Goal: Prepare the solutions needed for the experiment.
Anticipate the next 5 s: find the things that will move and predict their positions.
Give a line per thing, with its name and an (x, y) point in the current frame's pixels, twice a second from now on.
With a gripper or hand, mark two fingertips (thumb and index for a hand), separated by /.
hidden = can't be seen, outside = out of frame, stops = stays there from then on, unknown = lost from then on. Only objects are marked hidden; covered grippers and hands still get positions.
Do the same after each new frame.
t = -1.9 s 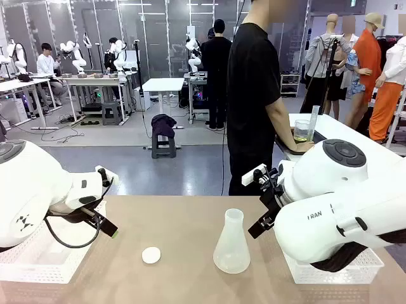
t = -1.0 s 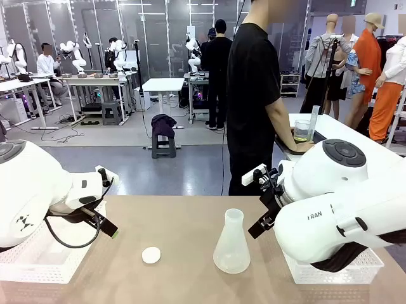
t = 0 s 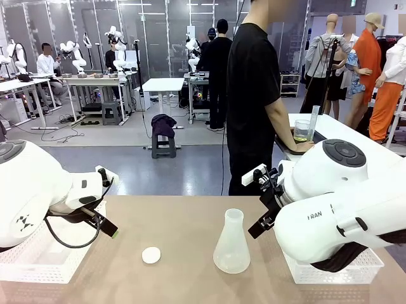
plastic graduated cylinder: (313, 125) (313, 125) (313, 125) (313, 125) (313, 125) (310, 124) (288, 120) (254, 123) (202, 126) (175, 129) (172, 139)
clear plastic measuring beaker: (302, 130) (302, 130) hidden hidden (302, 130) (302, 129) (297, 126) (275, 128) (232, 133) (211, 137) (211, 149)
hand on the left: (311, 143)/(316, 146) (311, 141)/(318, 144) (309, 137)/(316, 140) (308, 135)/(315, 138) (308, 135)/(315, 138) (307, 132)/(314, 135) (286, 127)/(293, 131) (252, 129)/(259, 133) (201, 130)/(207, 137) (179, 137)/(178, 144) (177, 147)/(174, 155)
hand on the right: outside (292, 123)/(295, 127) (292, 122)/(296, 126) (292, 122)/(296, 125) (293, 122)/(296, 125) (295, 118)/(298, 122) (292, 112)/(296, 116) (273, 114)/(280, 117) (236, 118)/(242, 123) (217, 121)/(222, 128) (218, 132)/(224, 139)
robot's left gripper: (114, 235)/(94, 221) (116, 231)/(95, 218) (122, 212)/(102, 200) (106, 200)/(88, 194) (111, 200)/(93, 195) (112, 176)/(111, 189) (113, 179)/(114, 192) (97, 182)/(108, 198) (90, 173)/(105, 196) (94, 176)/(102, 202) (92, 179)/(100, 205)
robot's right gripper: (274, 218)/(253, 235) (275, 216)/(253, 232) (285, 188)/(261, 205) (301, 173)/(273, 185) (298, 174)/(271, 185) (282, 177)/(257, 171) (280, 177)/(256, 170) (275, 184)/(259, 167) (278, 187)/(269, 164) (275, 189)/(266, 167) (275, 191)/(266, 169)

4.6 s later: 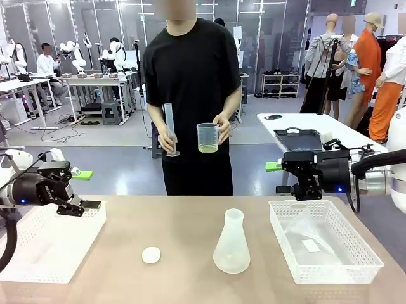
plastic graduated cylinder: (171, 130) (172, 141) (174, 152) (171, 160) (166, 160) (167, 160) (166, 161) (171, 161) (176, 160) stops
clear plastic measuring beaker: (208, 138) (212, 152) (216, 166) (216, 173) (210, 172) (211, 171) (221, 166) (223, 168) (223, 172) (220, 174) (215, 175)
hand on the left: (176, 138)/(173, 145) (178, 150)/(174, 158) (180, 161)/(175, 170) (177, 169)/(173, 178) (173, 169)/(169, 178) (174, 169)/(170, 178) (172, 171)/(170, 179) (176, 170)/(174, 179) (182, 169)/(180, 178) stops
hand on the right: (214, 122)/(219, 129) (219, 135)/(225, 142) (225, 148)/(230, 156) (224, 153)/(230, 162) (219, 152)/(225, 160) (219, 152)/(225, 160) (227, 148)/(235, 154) (229, 150)/(237, 156) (230, 153)/(237, 160) (228, 155)/(235, 163) (224, 157)/(230, 165)
robot's right gripper: (275, 190)/(267, 167) (276, 196)/(265, 177) (297, 202)/(283, 201) (301, 200)/(286, 201) (300, 201)/(287, 204) (301, 199)/(300, 212) (301, 195)/(306, 210) (300, 194)/(306, 209) (296, 198)/(306, 213) (298, 208)/(313, 221) (298, 212)/(312, 221)

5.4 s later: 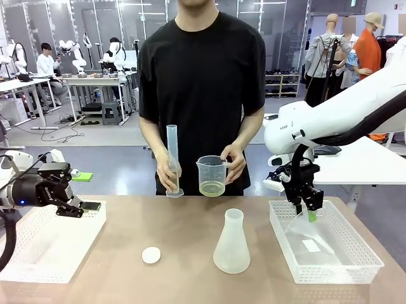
translucent plastic funnel: (308, 229) (306, 229) (306, 225) (304, 210) (302, 193) (301, 172) (293, 167) (295, 168) (274, 166) (254, 163) (243, 164)
robot's right gripper: (301, 217)/(310, 221) (306, 217)/(308, 218) (308, 214)/(309, 215) (303, 205)/(303, 205) (310, 182)/(310, 183) (307, 169)/(307, 170) (298, 167)/(299, 168) (300, 169)/(301, 170) (294, 170)/(294, 171) (259, 166)/(260, 168) (245, 168)/(245, 170)

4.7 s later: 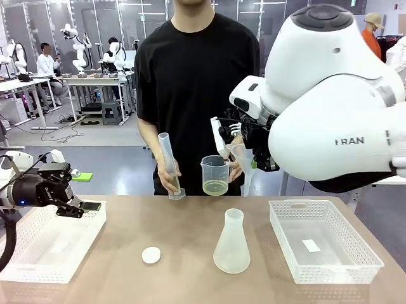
translucent plastic funnel: (246, 161) (241, 166) (237, 171) (240, 177) (242, 184) (235, 193) (233, 198) (232, 203) (231, 206) stops
robot's right gripper: (253, 164)/(253, 165) (243, 172)/(244, 173) (244, 173)/(245, 174) (248, 179)/(249, 181) (250, 187)/(250, 189) (244, 196)/(245, 198) (239, 205)/(240, 206) (238, 210)/(239, 211) (239, 212)/(239, 214) (236, 205)/(241, 219) (236, 203)/(243, 220)

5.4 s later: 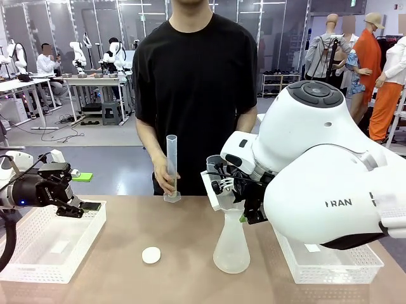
plastic graduated cylinder: (172, 168) (169, 170) (170, 170) (168, 170) (173, 161) (181, 172) (184, 175) (186, 175) (188, 174) (188, 172) (187, 170)
clear plastic measuring beaker: (220, 175) (221, 174) (224, 173) (232, 168) (246, 160) (255, 168) (257, 172) (258, 173) (260, 171) (261, 169) (262, 168)
hand on the left: (179, 176)/(174, 182) (177, 176)/(173, 181) (177, 175)/(173, 181) (176, 174)/(171, 179) (170, 156)/(171, 170) (180, 165)/(179, 181) (183, 167)/(181, 184) (184, 167)/(180, 185) (185, 166)/(181, 183) (185, 165)/(181, 182) (186, 163)/(181, 180)
hand on the right: (229, 156)/(235, 165) (230, 155)/(235, 163) (232, 153)/(239, 162) (238, 148)/(246, 156) (247, 138)/(258, 146) (257, 144)/(265, 146) (256, 148)/(264, 151) (254, 151)/(262, 153) (253, 150)/(262, 151) (252, 149)/(260, 149) (250, 149)/(258, 149)
robot's right gripper: (236, 203)/(242, 220) (236, 203)/(242, 220) (236, 194)/(244, 218) (248, 181)/(251, 203) (291, 178)/(287, 195) (322, 192)/(313, 206) (319, 193)/(310, 207) (340, 227)/(324, 225) (322, 226)/(310, 209) (308, 228)/(300, 208) (301, 226)/(296, 204)

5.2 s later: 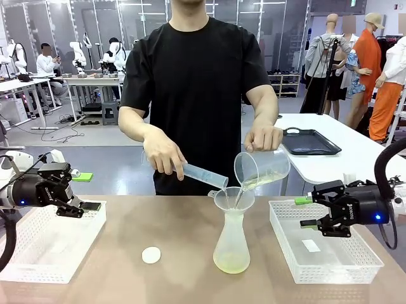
plastic graduated cylinder: (187, 170) (188, 167) (188, 166) (188, 164) (180, 165) (171, 167) (162, 168) (194, 162) (225, 156) (285, 189) (291, 198)
clear plastic measuring beaker: (262, 168) (261, 166) (260, 166) (258, 166) (248, 170) (237, 173) (227, 177) (259, 177) (291, 177) (320, 208) (317, 216)
hand on the left: (186, 163)/(181, 179) (188, 160)/(182, 177) (190, 159)/(183, 175) (191, 158)/(184, 174) (182, 160)/(177, 173) (172, 163)/(171, 172) (163, 165)/(164, 172) (193, 158)/(197, 167) (223, 151)/(230, 161) (284, 182)/(289, 193) (287, 195)/(294, 206)
hand on the right: (249, 149)/(257, 149) (242, 149)/(250, 149) (238, 151)/(246, 150) (234, 153)/(241, 151) (233, 154)/(241, 155) (232, 155)/(240, 159) (231, 156)/(240, 163) (258, 156)/(268, 161) (285, 156)/(297, 160) (320, 185)/(332, 191) (321, 193)/(335, 198)
robot's right gripper: (300, 224)/(296, 201) (297, 222)/(295, 199) (298, 222)/(296, 199) (298, 222)/(296, 199) (298, 222)/(295, 199) (298, 222)/(295, 199) (292, 219)/(288, 198) (279, 197)/(269, 184) (279, 179)/(265, 178) (279, 176)/(264, 177) (281, 175)/(265, 176)

